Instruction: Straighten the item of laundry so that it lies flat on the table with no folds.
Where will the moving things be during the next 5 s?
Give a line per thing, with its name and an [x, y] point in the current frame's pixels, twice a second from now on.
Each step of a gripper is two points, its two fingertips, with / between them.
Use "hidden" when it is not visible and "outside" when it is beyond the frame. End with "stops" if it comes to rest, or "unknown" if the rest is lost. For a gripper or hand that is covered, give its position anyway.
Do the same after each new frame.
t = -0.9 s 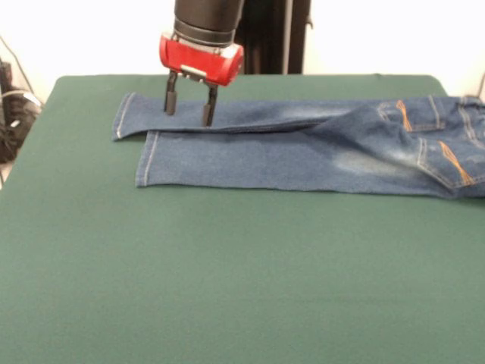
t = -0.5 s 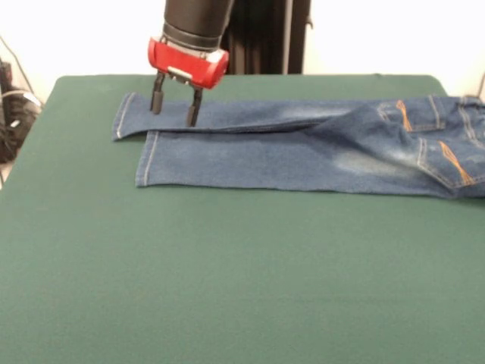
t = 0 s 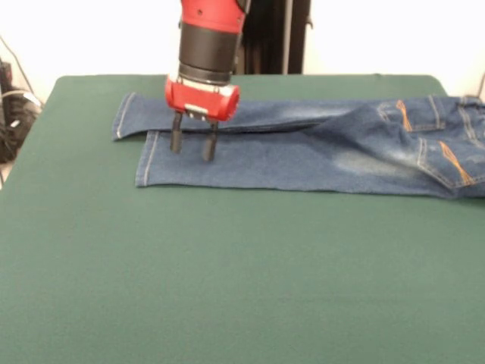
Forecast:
gripper: [203, 157]/[179, 150] [200, 159]/[176, 152] [157, 144]/[132, 135] [137, 150]/[116, 142] [139, 156]/[120, 149] [141, 155]/[120, 150] [142, 155]/[121, 149] [173, 161]/[149, 157] [185, 162]/[160, 159] [171, 161]/[171, 161] [171, 161]/[171, 161]

